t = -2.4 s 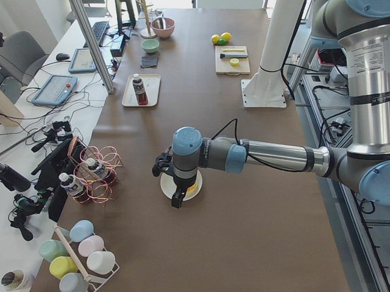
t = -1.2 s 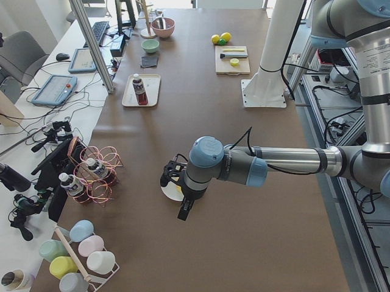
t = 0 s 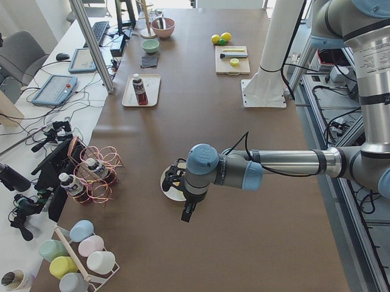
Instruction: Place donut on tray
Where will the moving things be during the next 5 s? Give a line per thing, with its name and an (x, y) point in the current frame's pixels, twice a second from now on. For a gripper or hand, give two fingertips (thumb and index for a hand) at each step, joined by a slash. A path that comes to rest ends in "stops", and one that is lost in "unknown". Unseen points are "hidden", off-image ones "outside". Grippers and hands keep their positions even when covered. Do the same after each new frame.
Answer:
round white plate: (181, 183) (181, 183) (181, 183) (181, 183) (181, 183) (181, 183) (182, 182) (181, 173) (179, 159) (179, 132) (179, 105)
golden yellow donut: (186, 186) hidden hidden hidden hidden hidden (186, 183) (185, 174) (183, 164) hidden hidden
robot's left gripper: (187, 217)/(195, 196) (187, 215)/(194, 196) (185, 217)/(191, 198) (177, 211)/(182, 193) (174, 210)/(178, 192) (176, 212)/(180, 196) (177, 208)/(179, 198) (177, 195)/(178, 192) (172, 167)/(172, 166) (169, 131)/(168, 130) (175, 102)/(175, 101)
robot's right gripper: (190, 8)/(189, 4) (191, 9)/(189, 5) (192, 10)/(190, 7) (193, 11)/(190, 7) (193, 11)/(191, 8) (193, 12)/(191, 8) (193, 12)/(191, 9) (193, 12)/(191, 9) (193, 12)/(191, 9) (192, 14)/(190, 10) (185, 25)/(186, 22)

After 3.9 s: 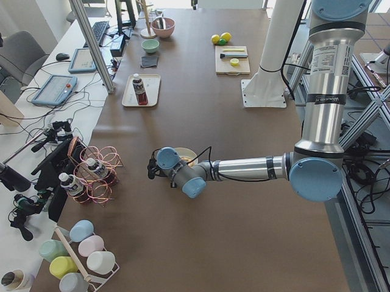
round white plate: (179, 163) (179, 136) (179, 109) (179, 82) (184, 72) (189, 62) (192, 58) (192, 56) (187, 60) (182, 64) (173, 68)
golden yellow donut: (183, 164) hidden hidden hidden hidden hidden hidden hidden hidden hidden (171, 72)
human hand on the left: outside outside outside (28, 37)/(35, 42) (43, 43)/(49, 48) (58, 49)/(64, 54) (65, 52)/(70, 56) (65, 52)/(70, 57) (51, 42)/(56, 47) (38, 31)/(42, 37) (28, 24)/(32, 30)
human hand on the right: outside outside outside outside outside (44, 26)/(47, 29) (63, 26)/(68, 27) (95, 25)/(103, 24) (80, 21)/(86, 21) (64, 16)/(68, 18) (52, 13)/(54, 16)
robot's left gripper: (174, 172)/(174, 171) (168, 136)/(168, 135) (173, 106)/(173, 105) (184, 86)/(184, 85) (192, 78)/(192, 77) (198, 72)/(197, 71) (200, 67)/(200, 66) (200, 67)/(200, 66) (200, 67)/(200, 66) (201, 72)/(196, 63) (198, 77)/(192, 64)
robot's right gripper: (193, 12)/(191, 9) (193, 13)/(190, 10) (186, 22)/(186, 19) (184, 37)/(186, 34) (186, 44)/(188, 42) (188, 49)/(190, 47) (190, 51)/(192, 49) (192, 51)/(192, 50) (192, 51)/(192, 51) (191, 53)/(191, 53) (178, 59)/(179, 59)

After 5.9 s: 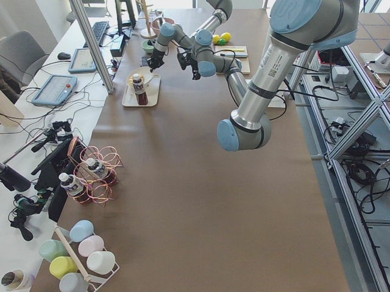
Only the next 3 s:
robot's left gripper: (193, 80)/(188, 67) (191, 81)/(186, 69) (188, 83)/(183, 70) (178, 91)/(177, 79) (165, 108)/(170, 97) (160, 147)/(169, 132) (175, 199)/(186, 179)
robot's right gripper: (150, 72)/(151, 72) (147, 74)/(148, 74) (141, 69)/(150, 68) (150, 51)/(155, 46) (162, 22)/(164, 18) (171, 4)/outside outside

